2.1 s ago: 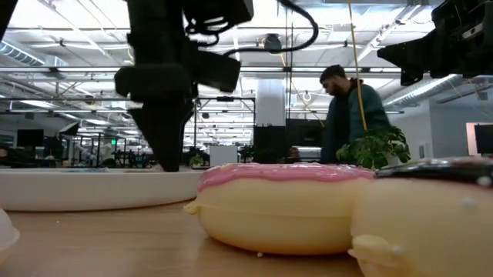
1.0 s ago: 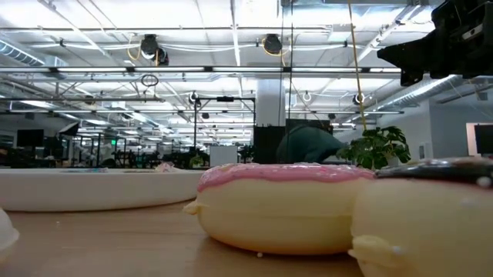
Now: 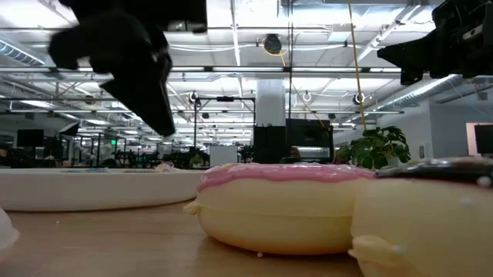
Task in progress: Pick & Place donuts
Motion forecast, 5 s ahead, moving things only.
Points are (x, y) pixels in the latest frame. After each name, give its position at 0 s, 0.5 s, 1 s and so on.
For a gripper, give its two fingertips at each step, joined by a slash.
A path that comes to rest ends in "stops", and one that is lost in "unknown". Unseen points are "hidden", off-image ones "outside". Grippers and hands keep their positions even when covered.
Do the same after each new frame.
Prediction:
robot's left gripper: (177, 136)/(177, 137) (181, 156)/(181, 156) (173, 173)/(173, 173) (173, 175)/(173, 175) (175, 181)/(175, 181) (170, 124)/(168, 124) outside outside (115, 20)/(113, 16) outside outside

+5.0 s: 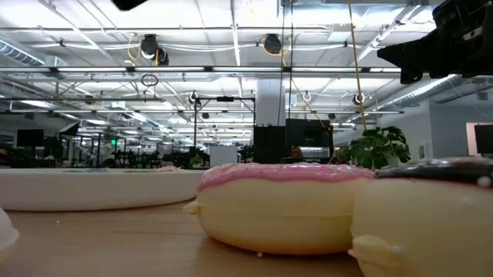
red frosted donut: (0, 228) (0, 228) (0, 228) (0, 228) (0, 230) (6, 172) (54, 117) (116, 133) (118, 174) (133, 172) (123, 180)
robot's left gripper: outside (126, 49)/outside (44, 132)/outside outside outside outside (72, 80)/(59, 78) (132, 149)/(131, 150) (125, 188)/(121, 190) (144, 180)/(141, 181) (141, 190)/(127, 196)

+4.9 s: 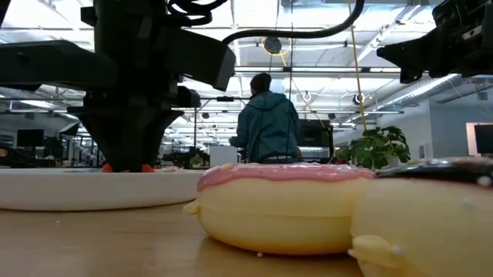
red frosted donut: (128, 180) (105, 179) (100, 179) stops
robot's left gripper: (139, 191)/(130, 195) (138, 167)/(103, 177) (156, 135)/(136, 139) (168, 1)/(168, 0) outside outside outside (111, 10)/(111, 10) (112, 35)/(112, 35) (118, 52)/(118, 52) (120, 42)/(119, 41)
robot's right gripper: (383, 55)/(383, 55) (383, 55)/(383, 55) (383, 55)/(383, 55) (383, 55)/(383, 55) (383, 56)/(383, 56) (383, 56)/(383, 56) (383, 56)/(383, 56) (383, 56)/(383, 56) (385, 52)/(385, 52) (388, 56)/(388, 56) (367, 29)/(367, 29)

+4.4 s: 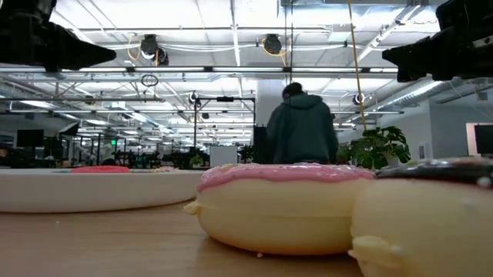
blue frosted donut: hidden hidden hidden hidden hidden hidden hidden hidden hidden (438, 72) (365, 104)
robot's left gripper: (118, 54)/(118, 53) (119, 37)/(119, 36) (121, 42)/(121, 42) (121, 42)/(121, 42) (121, 43)/(121, 43) (121, 44)/(121, 43) (122, 45)/(121, 45) stops
robot's right gripper: (389, 59)/(389, 59) (371, 32)/(371, 32) outside (448, 63)/(448, 63) (489, 109)/(465, 113) outside/(463, 117) outside outside outside (398, 83)/(398, 84) (358, 105)/(358, 106)

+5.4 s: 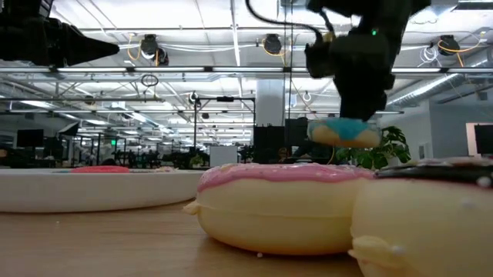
blue frosted donut: (344, 133) (346, 178) (340, 172) (340, 175) stops
robot's right gripper: (340, 129)/(340, 129) (343, 172)/(344, 172) (334, 150)/(336, 151) (350, 117)/(353, 124) (381, 44)/(377, 50) (372, 57)/(372, 57) (402, 60)/(402, 60) (413, 59)/(413, 59) (331, 28)/(331, 28) (259, 60)/(259, 60) (263, 64)/(251, 76)

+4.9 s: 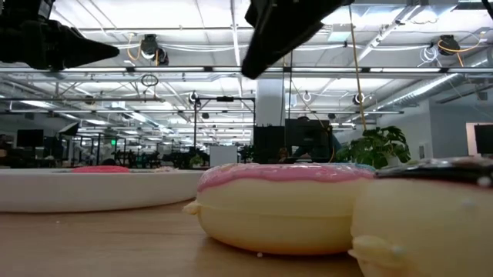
pink frosted donut: (288, 209) (289, 209) (289, 210) (290, 210) (288, 200) (318, 28) hidden (413, 18) (424, 60) (375, 62) (336, 63)
robot's right gripper: (275, 69)/(263, 78) (267, 93)/(250, 104) (293, 182)/(266, 175) (297, 228)/(273, 213) (280, 206)/(279, 205) (296, 75)/(294, 77) outside (399, 42)/(399, 43) (401, 67)/(400, 68) (364, 59)/(363, 60) (308, 92)/(308, 93)

